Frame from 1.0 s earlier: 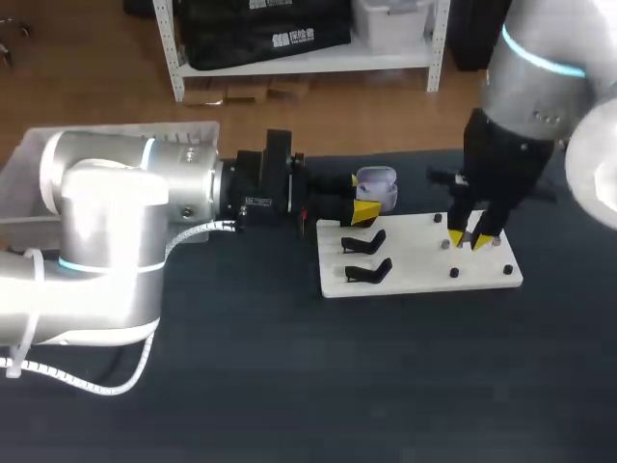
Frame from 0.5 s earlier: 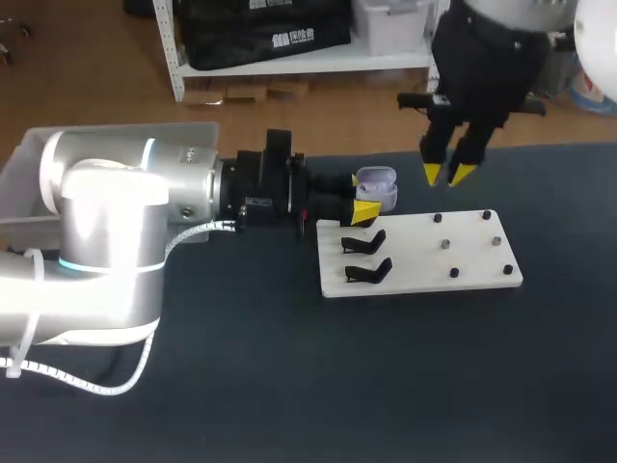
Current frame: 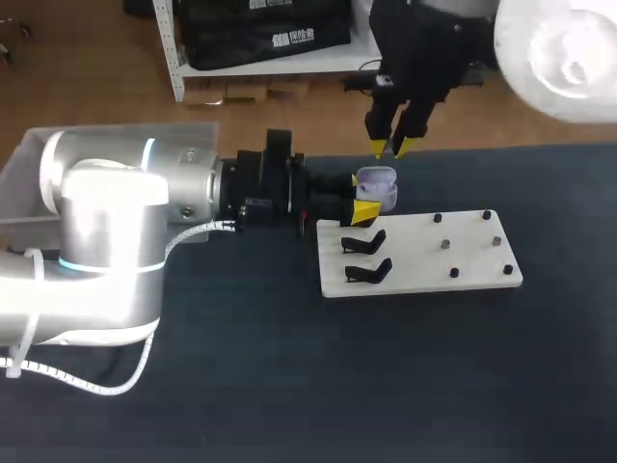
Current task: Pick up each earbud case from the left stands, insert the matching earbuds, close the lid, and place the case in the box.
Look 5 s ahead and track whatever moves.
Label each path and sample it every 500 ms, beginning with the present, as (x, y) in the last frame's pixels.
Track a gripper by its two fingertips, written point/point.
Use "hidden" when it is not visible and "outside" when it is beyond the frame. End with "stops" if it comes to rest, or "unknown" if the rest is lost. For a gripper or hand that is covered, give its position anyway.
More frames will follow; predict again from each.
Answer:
purple earbud: (387, 157) (379, 177) (371, 192) (370, 190) (369, 191) (367, 187) (367, 185) (371, 185) (371, 188) stops
robot's right gripper: (384, 152)/(396, 151) (374, 174)/(387, 173) (368, 189)/(380, 187) (367, 185)/(378, 183) (365, 187)/(376, 185) (362, 183)/(374, 181) (364, 178)/(376, 176) (367, 179)/(379, 177) (367, 184)/(379, 182) stops

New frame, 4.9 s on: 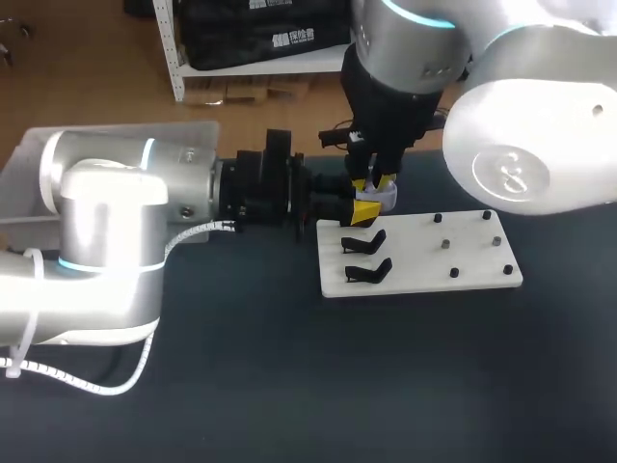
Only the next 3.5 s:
robot's right gripper: (364, 186)/(376, 184) (366, 191)/(377, 189) (364, 190)/(375, 187) (364, 189)/(376, 186) (365, 190)/(377, 187) (360, 190)/(380, 185) (360, 143)/(382, 139) (376, 158)/(394, 157)

